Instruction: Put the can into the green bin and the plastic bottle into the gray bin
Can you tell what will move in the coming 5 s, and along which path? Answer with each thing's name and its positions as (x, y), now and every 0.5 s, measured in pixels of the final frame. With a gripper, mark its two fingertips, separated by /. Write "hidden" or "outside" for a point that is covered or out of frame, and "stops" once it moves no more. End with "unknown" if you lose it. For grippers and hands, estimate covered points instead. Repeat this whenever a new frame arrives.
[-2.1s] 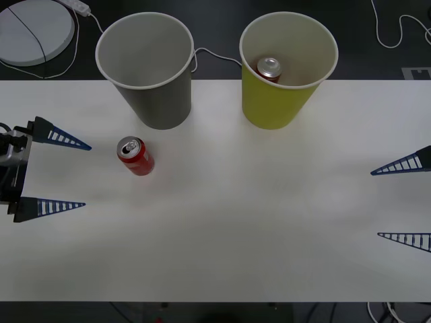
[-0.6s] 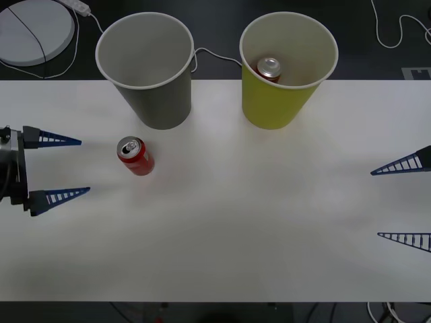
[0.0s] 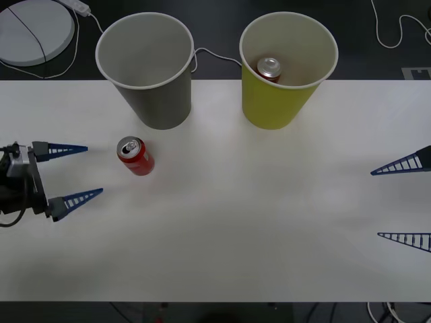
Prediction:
red soda can with open top: (135, 156) (135, 156) (135, 156) (135, 156) (135, 156) (136, 156) (137, 158) (131, 158) (113, 162) (88, 166) (69, 156)
robot's left gripper: (101, 190)/(88, 151) (113, 191)/(95, 155) (125, 184)/(106, 152) (141, 177)/(120, 149) (156, 171)/(134, 143) (164, 168)/(143, 141) (158, 158)/(152, 150) (149, 158)/(144, 150) (133, 167)/(129, 159) (109, 172)/(105, 162) (86, 163)/(82, 153)

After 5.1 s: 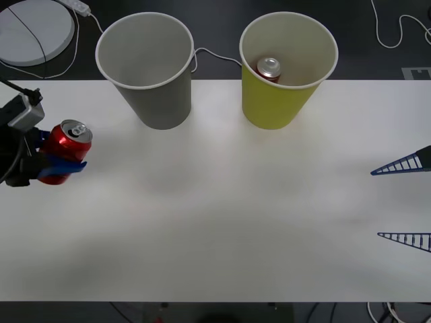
red soda can with open top: (65, 152) (91, 122) (121, 89) (192, 48) (266, 21) (301, 4) (308, 1) (297, 39) (286, 77) (281, 93) (281, 93)
robot's left gripper: (85, 160)/(80, 149) (92, 146)/(89, 134) (136, 106)/(132, 95) (208, 64)/(203, 53) (279, 32)/(272, 22) (315, 14)/(306, 5) (323, 6)/outside (335, 24)/outside (309, 29)/outside (251, 37)/outside (178, 60)/(169, 16)

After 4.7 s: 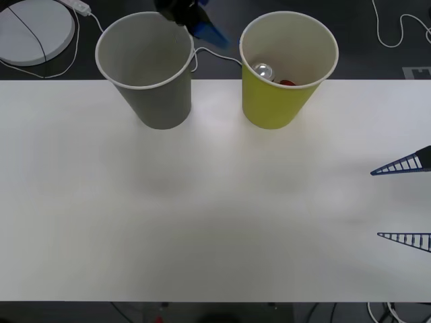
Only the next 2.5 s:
robot's left gripper: (224, 45)/(206, 4) (156, 70)/(152, 24) (108, 116)/(118, 64) (84, 161)/(96, 107) (75, 196)/(89, 141) (81, 210)/(92, 154)

